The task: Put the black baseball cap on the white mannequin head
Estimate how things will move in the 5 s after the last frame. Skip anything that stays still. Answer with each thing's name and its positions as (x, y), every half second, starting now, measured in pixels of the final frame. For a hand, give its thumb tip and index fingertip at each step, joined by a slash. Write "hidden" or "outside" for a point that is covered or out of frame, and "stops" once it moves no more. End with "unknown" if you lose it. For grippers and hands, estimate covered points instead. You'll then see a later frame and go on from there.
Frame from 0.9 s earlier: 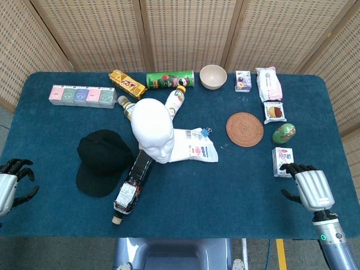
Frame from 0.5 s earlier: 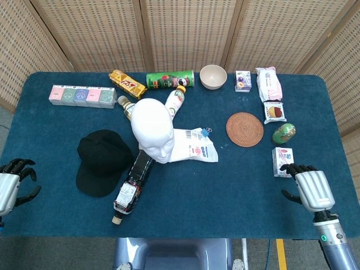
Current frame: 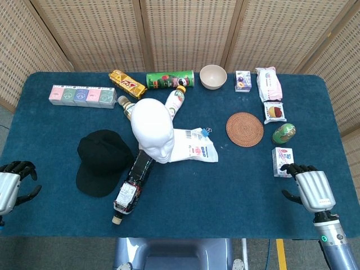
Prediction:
black baseball cap: (103, 162) (103, 162) (103, 162) (103, 162) (103, 162) (104, 161) (107, 153) (112, 138) (113, 131) (105, 126) (97, 117)
left robot hand: (41, 186)/(36, 179) (52, 192)/(47, 183) (66, 197)/(63, 187) (78, 196)/(74, 185) (86, 195)/(84, 184) (89, 193)/(88, 183) (94, 186)/(92, 175) (101, 168)/(98, 151) (100, 157)/(98, 141) (93, 147)/(91, 136) (84, 132)/(82, 119)

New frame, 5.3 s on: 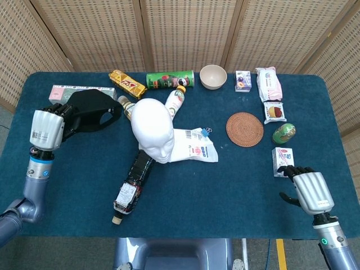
black baseball cap: (92, 111) (111, 89) (141, 78) (148, 94) (151, 115) (150, 117) (151, 118) stops
left robot hand: (79, 123)/(77, 110) (96, 106)/(93, 89) (125, 100)/(124, 88) (138, 119)/(141, 114) (143, 147)/(147, 145) (145, 148)/(148, 145) (145, 147)/(150, 143) (144, 146)/(149, 140) (142, 144)/(148, 136) (133, 143)/(149, 125) (102, 151)/(115, 125)

